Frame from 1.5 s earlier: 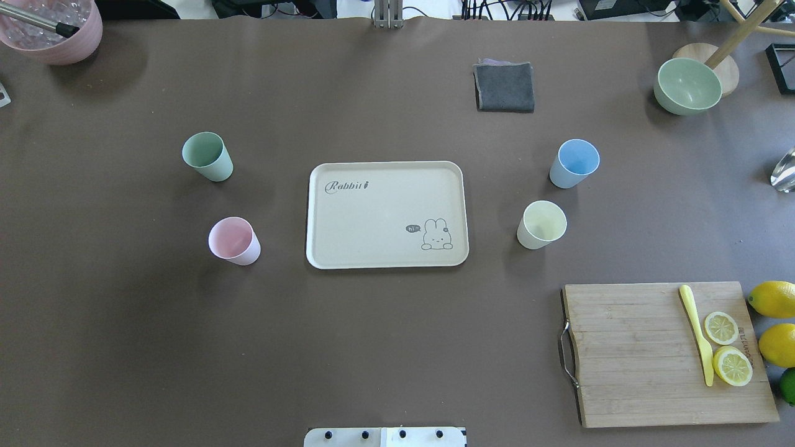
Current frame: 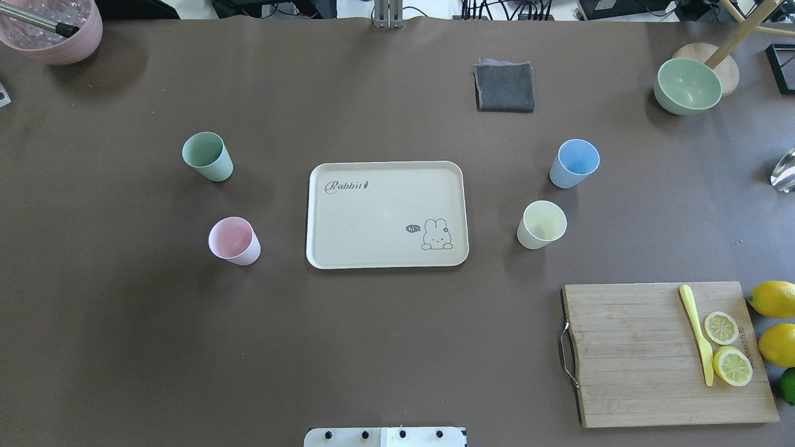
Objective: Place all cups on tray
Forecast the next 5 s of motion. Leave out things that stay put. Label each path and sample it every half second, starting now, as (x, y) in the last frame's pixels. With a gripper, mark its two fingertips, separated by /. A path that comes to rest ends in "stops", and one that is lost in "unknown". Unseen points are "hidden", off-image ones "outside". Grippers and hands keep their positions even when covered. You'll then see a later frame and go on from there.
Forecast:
robot's right gripper: outside outside outside outside outside outside outside outside outside (733, 120)/(780, 112) (629, 130)/(675, 125)

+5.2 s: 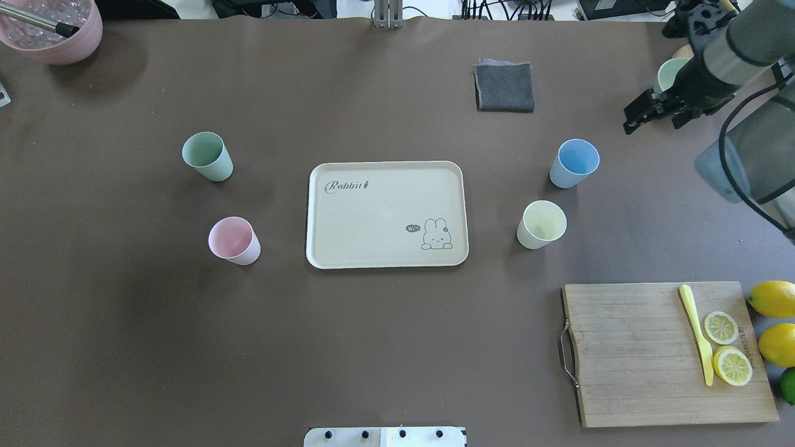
blue cup: (574, 164) (574, 164) (574, 164) (574, 164) (564, 160) (527, 158) (475, 159) (431, 162) (430, 175) stops
robot's left gripper: outside outside outside outside outside outside outside outside outside outside (76, 159)/(123, 151)
robot's right gripper: (607, 143)/(652, 139) (596, 155)/(640, 151) (578, 155)/(622, 153) (581, 159)/(616, 157) (579, 157)/(585, 157) (557, 144)/(558, 144) (473, 139)/(474, 139) (449, 161)/(450, 161) (442, 171)/(450, 171) (433, 141)/(476, 145) (488, 95)/(536, 102)

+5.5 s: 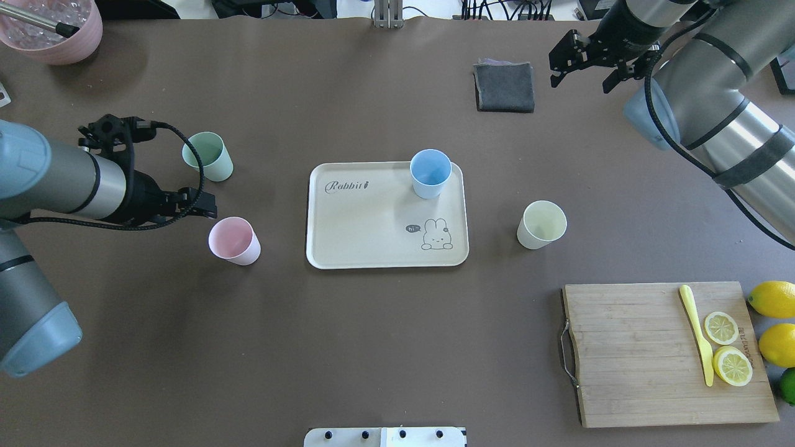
pink cup: (235, 241) (235, 241) (235, 241) (238, 241) (259, 226) (291, 217) (332, 232) stops
robot's left gripper: (166, 218)/(213, 214) (190, 230)/(231, 227) (196, 240)/(235, 239) (218, 245)/(224, 245) (227, 229)/(229, 229) (288, 221)/(290, 221) (314, 237)/(316, 237) (317, 237)/(318, 236) (317, 236)/(320, 235) (296, 223)/(336, 216) (274, 192)/(322, 186)
robot's right gripper: (554, 84)/(603, 88) (569, 85)/(617, 89) (570, 85)/(619, 89) (569, 84)/(618, 88) (570, 85)/(619, 89) (573, 87)/(622, 91) (579, 93)/(628, 97) (605, 123)/(655, 127) (601, 141)/(650, 146) (584, 153)/(634, 158) (552, 188)/(600, 191)

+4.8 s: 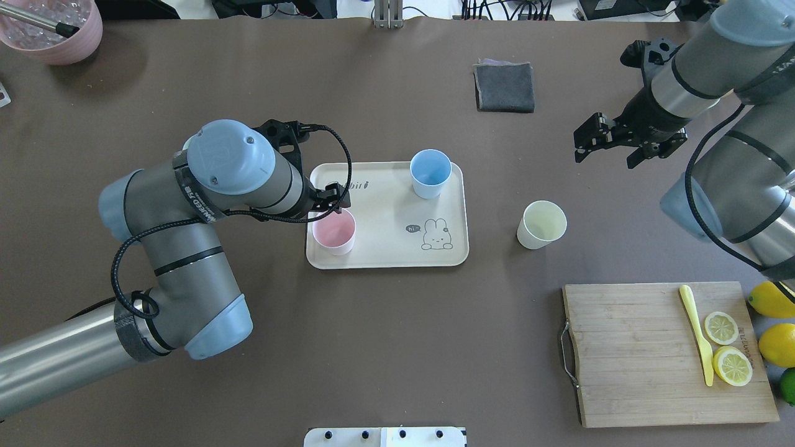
pale yellow cup: (542, 225) (542, 225) (542, 225) (541, 225) (535, 223) (514, 208) (459, 204) (445, 213) (442, 219) stops
robot's left gripper: (284, 206)/(331, 199) (265, 180)/(312, 174) (262, 178)/(310, 172) (262, 179)/(310, 173) (261, 178)/(309, 172) (248, 168)/(295, 163) (215, 151)/(263, 150) (174, 122)/(223, 123) (150, 106)/(199, 108) (152, 106)/(199, 109) (151, 120)/(195, 124)
robot's right gripper: (565, 170)/(614, 175) (541, 205)/(589, 207) (540, 221)/(587, 221) (545, 229)/(587, 229) (551, 225)/(555, 225) (532, 208)/(533, 208) (479, 205)/(481, 205) (463, 213)/(464, 213) (451, 216)/(460, 217) (427, 205)/(472, 210) (441, 177)/(490, 185)

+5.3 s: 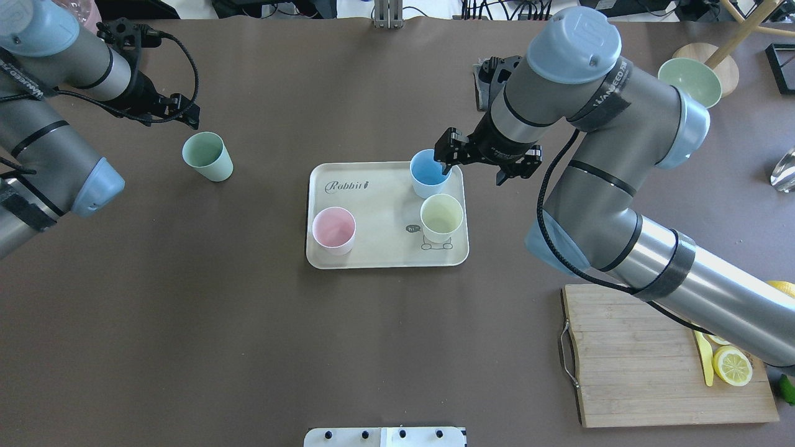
green cup: (207, 156) (207, 156) (207, 156) (215, 143) (245, 125) (285, 151) (325, 177) (338, 182) stops
robot's left gripper: (157, 131)/(199, 135) (172, 151)/(208, 154) (191, 156)/(197, 157) (189, 132)/(191, 132) (230, 127)/(231, 127) (294, 172)/(295, 172) (316, 191)/(318, 191) (321, 184)/(322, 184) (306, 170)/(327, 168) (180, 112)/(228, 113) outside/(40, 70)
robot's right gripper: (455, 161)/(505, 169) (465, 149)/(515, 158) (474, 144)/(524, 152) (483, 142)/(533, 149) (506, 144)/(556, 151) (547, 148)/(597, 152) (565, 147)/(616, 151) (568, 146)/(618, 150) (570, 146)/(621, 150) (628, 154)/(678, 154) (771, 162)/outside

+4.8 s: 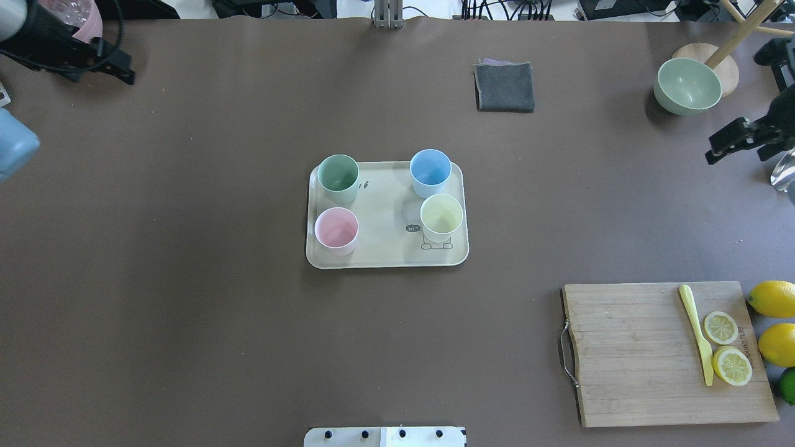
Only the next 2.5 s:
robot's left gripper: (76, 79)/(127, 82) outside outside outside stops
robot's right gripper: (709, 160)/(759, 157) outside outside outside outside outside

